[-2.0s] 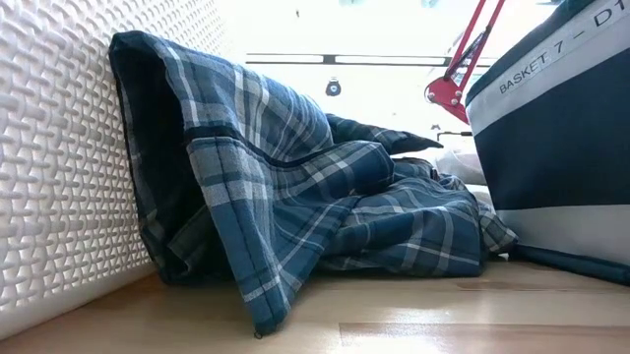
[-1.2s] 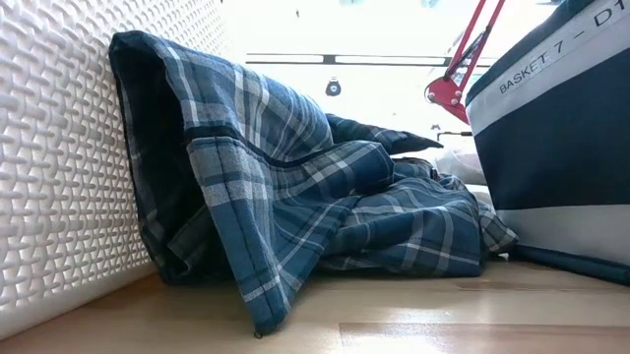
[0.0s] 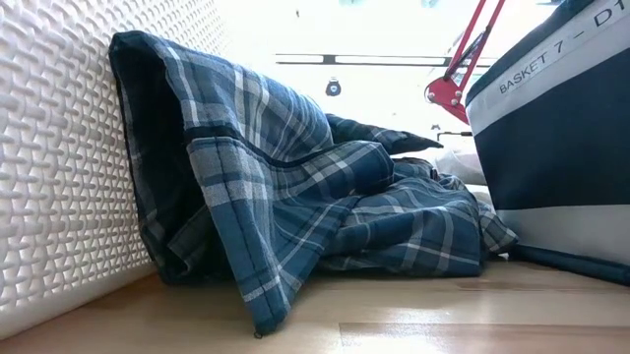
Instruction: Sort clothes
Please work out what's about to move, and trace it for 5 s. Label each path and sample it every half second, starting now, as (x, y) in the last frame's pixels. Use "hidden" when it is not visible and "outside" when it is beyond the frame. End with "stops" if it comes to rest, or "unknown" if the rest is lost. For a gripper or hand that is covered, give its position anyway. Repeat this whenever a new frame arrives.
white woven plastic basket: (79, 138) (79, 138) (87, 139) (94, 140) stops

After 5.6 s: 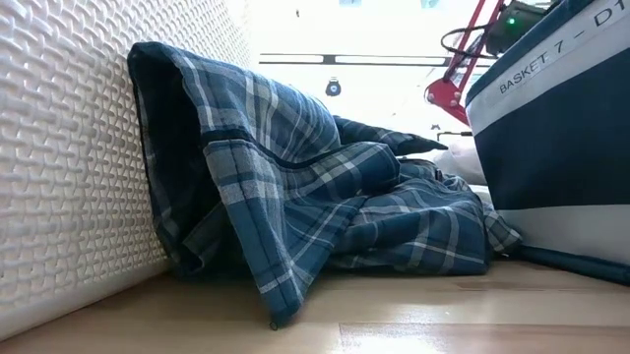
white garment: (472, 169) (472, 169) (472, 169) (472, 169) (472, 169) (472, 169) (472, 169) (472, 169) (474, 152) hidden (551, 79)

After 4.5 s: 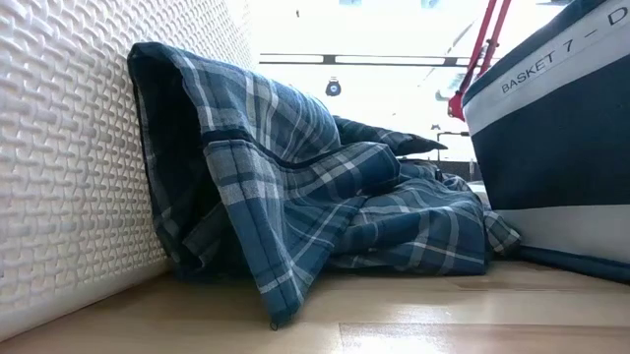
white garment: hidden (551, 79) (533, 108) (518, 84) (502, 59) (498, 35) (494, 11) (488, 9) hidden hidden hidden

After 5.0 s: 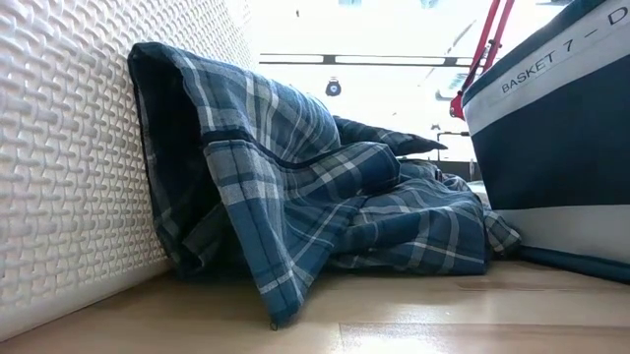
white garment: hidden hidden hidden hidden (452, 37) (359, 54) (342, 61) (377, 72) (352, 61) (336, 55) (334, 57)

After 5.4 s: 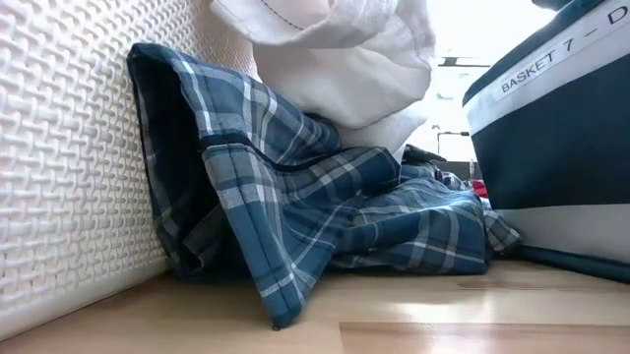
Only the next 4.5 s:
white garment: (333, 59) (333, 59) (331, 59) (324, 57) (283, 12) hidden (276, 5) (280, 4) hidden hidden

